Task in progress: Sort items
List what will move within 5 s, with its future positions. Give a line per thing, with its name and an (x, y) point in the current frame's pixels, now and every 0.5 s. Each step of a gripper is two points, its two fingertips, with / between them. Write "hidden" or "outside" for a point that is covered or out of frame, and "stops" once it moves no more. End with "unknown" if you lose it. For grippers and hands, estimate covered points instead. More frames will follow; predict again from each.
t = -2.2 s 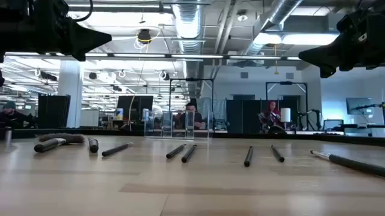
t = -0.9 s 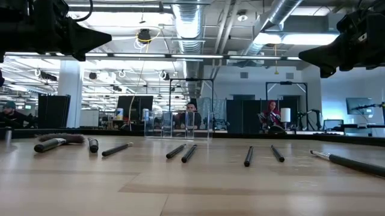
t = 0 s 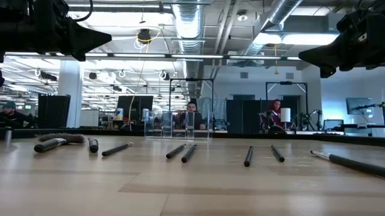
robot's left gripper: (111, 38)/(111, 38) (111, 38)/(111, 38) (111, 38)/(111, 38) (111, 37)/(111, 37) (114, 18)/(114, 18) (127, 25)/(124, 21) stops
robot's right gripper: (298, 57)/(298, 57) (299, 57)/(298, 57) (299, 57)/(298, 57) (299, 57)/(298, 57) (298, 57)/(298, 57) (298, 48)/(298, 48) (303, 21)/(303, 21) (305, 15)/(305, 15) outside (322, 42)/(313, 53) outside

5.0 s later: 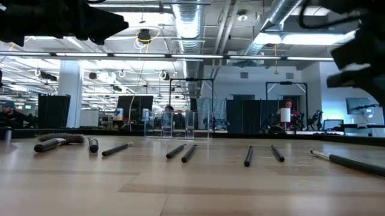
round blush brush with gold ferrule: hidden hidden hidden hidden (234, 79) (168, 79) (157, 81) (151, 78) (155, 79) (153, 64) (150, 46)
robot's left gripper: (128, 24)/(123, 19) (128, 24)/(123, 19) (128, 24)/(123, 19) (132, 36)/(128, 29) (154, 45)/(152, 34) (158, 75)/(161, 64) (158, 90)/(160, 78) (158, 87)/(158, 83) (159, 87)/(160, 84) (160, 58)/(160, 56) (158, 52)/(158, 50)
robot's right gripper: outside outside outside outside/(384, 144) (222, 69)/(220, 67) (177, 84)/(176, 82) (169, 85)/(168, 83) (164, 79)/(163, 77) (172, 75)/(169, 64) (198, 39)/(201, 37) (169, 46)/(173, 50)

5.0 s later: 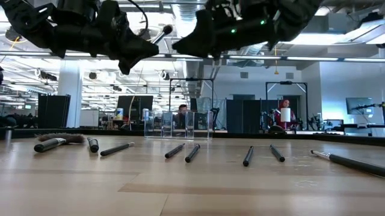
round blush brush with gold ferrule: (150, 46) (150, 46) (150, 45) (151, 54) (170, 69) (205, 91) (204, 108) (205, 110) (205, 113) stops
large fluffy powder brush: (58, 142) (58, 142) (58, 142) (58, 142) (58, 142) (58, 142) (58, 142) (58, 142) (58, 142) (63, 141) (70, 141)
robot's left gripper: (158, 51)/(158, 49) (159, 51)/(158, 49) (159, 49)/(158, 47) (159, 49)/(158, 46) (159, 58)/(160, 52) (159, 59)/(159, 53) (143, 95)/(145, 89) (88, 127)/(91, 117) (50, 133)/(54, 124) (58, 138)/(64, 131) (60, 150)/(67, 145)
robot's right gripper: (171, 46)/(175, 50) (157, 32)/(161, 40) (157, 23)/(159, 32) (157, 25)/(157, 26) (170, 52)/(170, 52) (198, 74)/(198, 74) (196, 85)/(199, 85) (193, 81)/(200, 80) stops

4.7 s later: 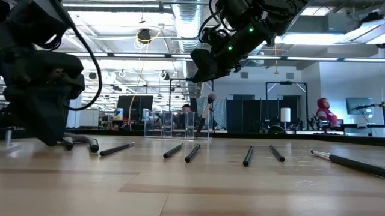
large fluffy powder brush: (67, 141) (72, 140) (71, 140) (71, 140) (72, 140) (73, 140) (77, 139) (78, 140) (78, 140) (92, 122) (139, 70)
medium black brush with silver ferrule: (93, 145) (94, 145) (94, 145) (94, 145) (126, 144) (149, 142) stops
thin black brush with pale tip: (117, 149) (117, 149) (117, 149) (117, 149) (147, 148) (166, 147) stops
thin black makeup brush: (173, 151) (173, 151) (173, 151) (173, 151) (180, 151) (182, 151) (178, 151) stops
thin black makeup brush: (192, 153) (192, 153) (192, 153) (192, 153) (198, 153) (202, 153) (206, 153) stops
robot's left gripper: (54, 144)/(60, 138) (63, 149)/(69, 144) (82, 112)/(82, 107) (85, 130)/(71, 132) (79, 146)/(72, 148) (80, 141)/(77, 142) (84, 138)/(82, 139) (88, 134)/(88, 134) (90, 132)/(88, 132) (70, 114)/(64, 108) (92, 104)/(90, 100)
robot's right gripper: (193, 81)/(200, 80) (190, 81)/(197, 81) (169, 58)/(174, 61) (170, 59)/(176, 63) (169, 58)/(173, 62) (114, 88)/(120, 92) (93, 136)/(100, 136) (100, 143)/(105, 142) (107, 144)/(108, 144) (105, 126)/(107, 126) (159, 65)/(160, 65)

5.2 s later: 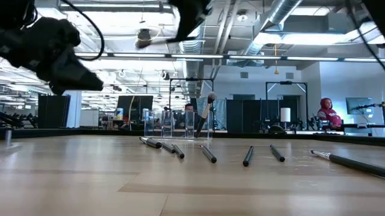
large fluffy powder brush: (165, 41) (156, 23) (136, 19) (129, 26) (130, 27) (134, 36) (148, 75) hidden hidden hidden (168, 115)
medium black brush with silver ferrule: (151, 142) (151, 142) (151, 142) (151, 142) (151, 142) (151, 142) (151, 142) (151, 142) (151, 142) (172, 142) (172, 142)
thin black brush with pale tip: (165, 146) (165, 146) (165, 146) (165, 146) (165, 146) (165, 146) (165, 146) (165, 146) (165, 146) (173, 146) (173, 146)
thin black makeup brush: (178, 151) (179, 151) (179, 151) (179, 151) (179, 151) (179, 151) (179, 151) (179, 151) (179, 151) (202, 151) (191, 151)
robot's left gripper: (103, 88)/(103, 84) (129, 40)/(130, 35) (138, 33)/(137, 28) (138, 30)/(138, 26) (138, 27)/(138, 25) (139, 45)/(140, 44) (154, 82)/(155, 82) (158, 104)/(161, 104) (157, 90)/(161, 89) (154, 103)/(158, 102) (150, 97)/(153, 94)
robot's right gripper: (180, 40)/(181, 39) (167, 11)/(168, 12) (141, 33)/(142, 35) (138, 36)/(138, 37) (137, 37)/(139, 39) (152, 44)/(158, 49) (172, 43)/(177, 50) (157, 103)/(164, 107) (142, 133)/(152, 132) (151, 135)/(160, 134) (172, 110)/(179, 109)

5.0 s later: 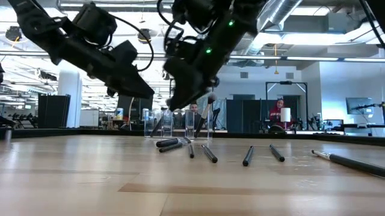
medium black brush with silver ferrule: (172, 142) (170, 141) (168, 141) (165, 140) (149, 141) (149, 141) (147, 140) (144, 140) (134, 140) stops
robot's left gripper: (150, 97)/(153, 94) (151, 92)/(152, 88) (151, 92)/(152, 88) (134, 119)/(137, 113) (133, 137)/(138, 132) (136, 119)/(136, 111) (142, 79)/(141, 68) (126, 121)/(130, 114) (119, 134)/(126, 129) (130, 126)/(137, 121) (135, 142)/(143, 139)
robot's right gripper: (172, 110)/(179, 109) (177, 127)/(175, 123) (179, 146)/(176, 141) (169, 142)/(167, 137) (149, 130)/(149, 122) (158, 136)/(154, 126) (158, 149)/(152, 141) (147, 144)/(144, 140) (130, 142)/(128, 139) (143, 103)/(142, 100) (202, 35)/(200, 37)

